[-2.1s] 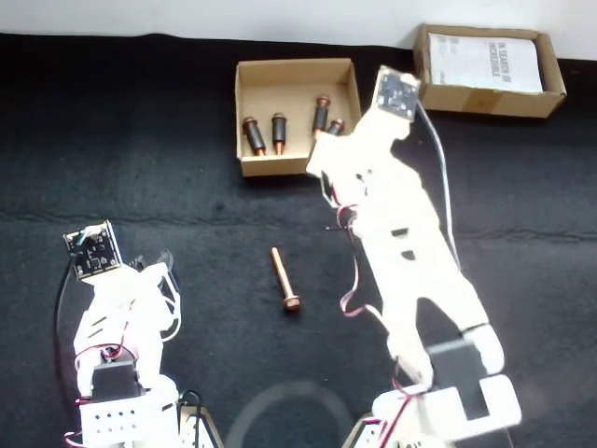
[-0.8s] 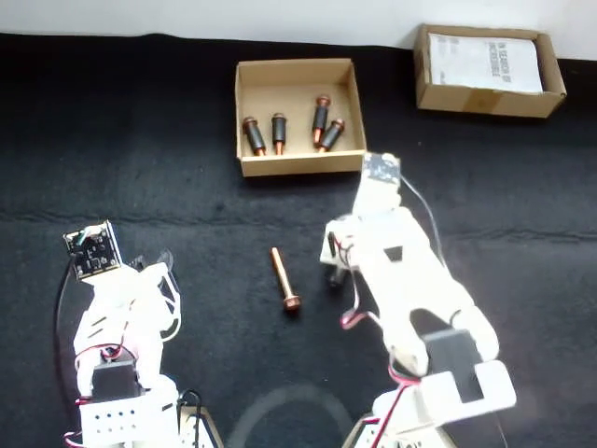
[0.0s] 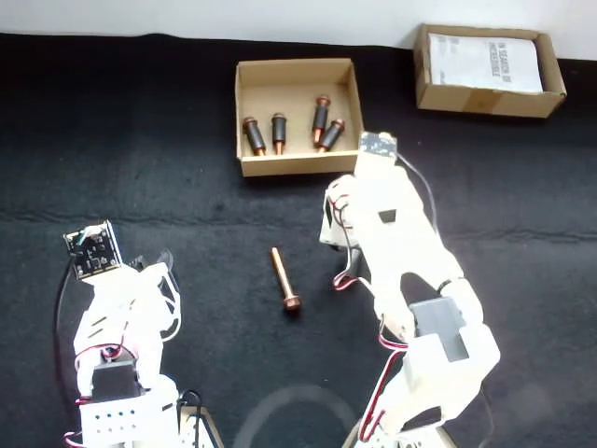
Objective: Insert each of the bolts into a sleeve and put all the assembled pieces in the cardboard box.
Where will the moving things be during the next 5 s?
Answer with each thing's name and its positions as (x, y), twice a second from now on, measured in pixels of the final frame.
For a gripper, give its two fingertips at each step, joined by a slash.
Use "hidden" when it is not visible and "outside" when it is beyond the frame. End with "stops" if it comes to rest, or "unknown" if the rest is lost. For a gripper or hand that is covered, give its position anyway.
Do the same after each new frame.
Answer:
left gripper: (141, 257)/(167, 249) (141, 257)/(167, 249) (141, 257)/(167, 249) (141, 257)/(167, 250) (141, 257)/(167, 250) (142, 259)/(168, 253) (148, 260)/(175, 256) (165, 277)/(190, 279) (184, 298)/(207, 306) (203, 318)/(225, 333) (220, 298)/(243, 313)
right gripper: (354, 265)/(389, 257) (349, 267)/(381, 257) (347, 268)/(373, 259) (355, 265)/(373, 260) (378, 235)/(396, 233) (404, 206)/(423, 207) (415, 242)/(441, 253) outside outside outside outside

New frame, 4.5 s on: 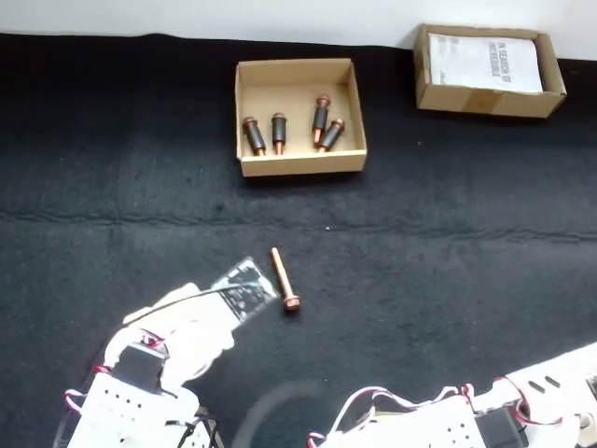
copper bolt: (285, 279) (285, 279) (285, 279) (287, 278) (293, 275) (306, 265) (319, 254) stops
left gripper: (203, 318)/(225, 333) (220, 298)/(243, 313) (237, 277)/(261, 292) (255, 266)/(279, 282) (273, 269)/(296, 286) (298, 260)/(319, 279) (294, 197)/(319, 215) (303, 166)/(315, 193) (310, 237)/(305, 266) (315, 243)/(307, 276) (321, 249)/(309, 287)

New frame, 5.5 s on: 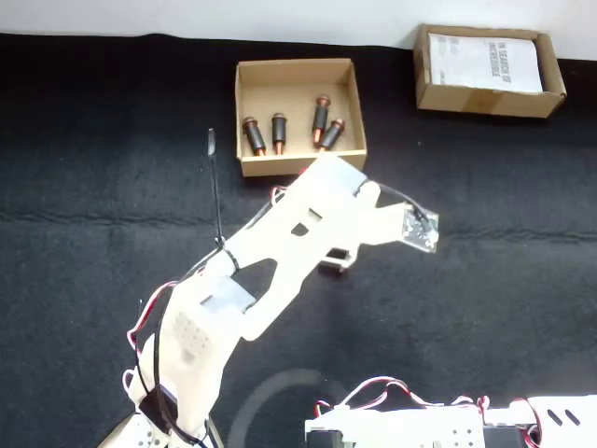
black sleeve: hidden hidden hidden hidden hidden hidden (386, 234) (340, 237) (334, 239) stops
copper bolt: (321, 254) hidden hidden hidden hidden hidden hidden (211, 152) (288, 155) (328, 170) (339, 171)
left gripper: (331, 248)/(324, 271) (330, 255)/(326, 266) (331, 246)/(328, 258) (332, 238)/(329, 250) (271, 198)/(274, 207) (210, 158)/(218, 164) (172, 140)/(186, 143) (204, 143)/(222, 146) (279, 142)/(298, 148) (320, 156)/(339, 165) (333, 155)/(351, 166)
right gripper: outside outside outside outside outside outside (370, 229)/(397, 230) (326, 233)/(351, 230) (320, 235)/(345, 231) stops

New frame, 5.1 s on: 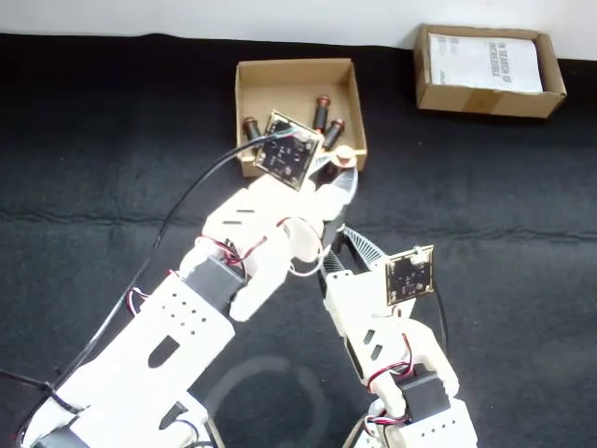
black sleeve: (336, 239) (336, 240) (336, 240) (336, 240) (335, 239) (335, 239) (335, 239) (337, 239) (341, 238) (348, 235) (355, 231)
copper bolt: (341, 172) (347, 170) (346, 172) (342, 176) (332, 182) (334, 180) (338, 183) (337, 203) (340, 217) (348, 222) (355, 227)
left gripper: (336, 155)/(354, 166) (341, 153)/(360, 165) (340, 155)/(359, 167) (336, 160)/(355, 170) (325, 167)/(344, 176) (326, 165)/(346, 174) (330, 169)/(350, 178) (328, 191)/(349, 199) (313, 209)/(333, 216) (276, 220)/(295, 228) (239, 231)/(257, 239)
right gripper: (321, 234)/(344, 228) (321, 235)/(344, 228) (321, 235)/(344, 228) (321, 235)/(345, 229) (320, 235)/(344, 229) (320, 235)/(344, 229) (322, 235)/(346, 230) (325, 235)/(350, 230) (329, 233)/(354, 229) (335, 229)/(360, 226) (340, 225)/(367, 224)

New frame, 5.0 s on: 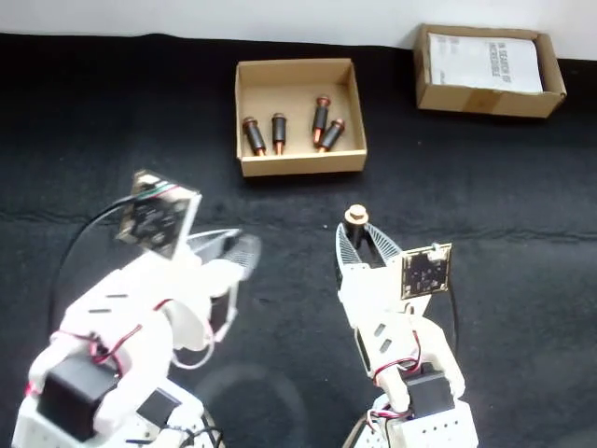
black sleeve: (355, 231) (356, 231) (354, 196) (341, 126) (328, 91) (327, 102) (325, 112) (324, 119) stops
copper bolt: (355, 227) (356, 227) (354, 191) (341, 125) (328, 92) (327, 103) (325, 113) (324, 119) stops
copper bolt with black sleeve: (320, 119) (320, 119) (320, 119) (320, 119) (320, 119) (306, 125) (292, 131) (284, 135) stops
left gripper: (239, 231)/(257, 239) (166, 228)/(178, 231) (145, 247)/(155, 248) (147, 252)/(157, 253) (147, 252)/(157, 253) (147, 252)/(157, 253) (147, 252)/(157, 253) (147, 252)/(157, 253) (147, 252)/(157, 253) (151, 268)/(161, 269) (153, 292)/(163, 292)
right gripper: (340, 225)/(367, 224) (341, 225)/(367, 224) (340, 191)/(366, 189) (330, 130)/(353, 127) (318, 97)/(340, 94) (318, 99)/(343, 96) (319, 101)/(346, 98) (339, 93)/(368, 89) (381, 153)/(407, 149) (388, 261)/(408, 258) (392, 314)/(408, 312)

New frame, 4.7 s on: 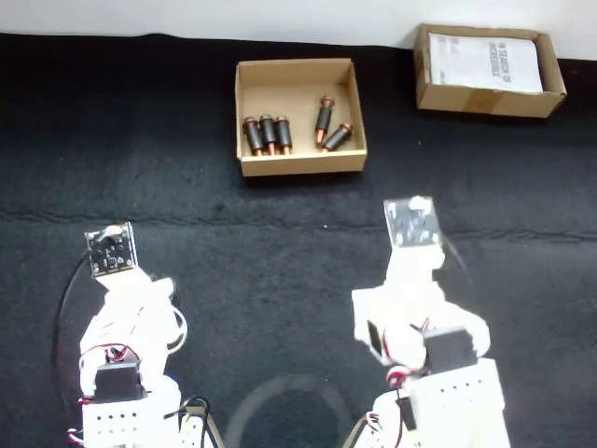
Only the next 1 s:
left gripper: (154, 279)/(164, 279) (153, 301)/(163, 300) (151, 322)/(162, 321)
right gripper: (382, 302)/(400, 300) (398, 321)/(413, 320) (414, 340)/(426, 340)

